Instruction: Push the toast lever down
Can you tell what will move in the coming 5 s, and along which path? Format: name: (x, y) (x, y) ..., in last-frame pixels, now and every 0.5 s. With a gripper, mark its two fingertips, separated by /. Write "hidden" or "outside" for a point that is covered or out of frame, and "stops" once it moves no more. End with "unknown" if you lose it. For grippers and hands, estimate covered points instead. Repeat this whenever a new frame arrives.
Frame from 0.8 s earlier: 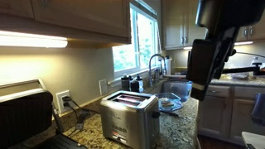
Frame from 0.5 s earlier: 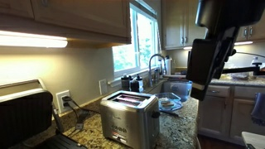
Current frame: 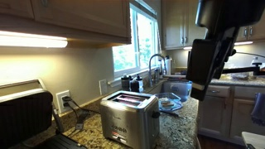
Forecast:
gripper: (213, 78)/(197, 98) (213, 78)/(197, 98) (213, 78)/(197, 98) (209, 80)/(194, 100) (188, 84)/(173, 99) (176, 88)/(165, 98) (176, 93)/(167, 103) (176, 93)/(167, 103) (175, 94)/(166, 103) (168, 104)/(161, 112) (161, 110)/(159, 113)

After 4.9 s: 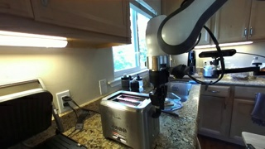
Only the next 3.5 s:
black toaster lever: (156, 115) (156, 115) (156, 120) (156, 125) stops
gripper: (162, 109)/(159, 113) (161, 114)/(161, 114) (159, 119)/(159, 119) (158, 126)/(158, 127) (158, 126)/(158, 126) (157, 118)/(157, 119) (158, 98)/(156, 100) (163, 93)/(158, 98)

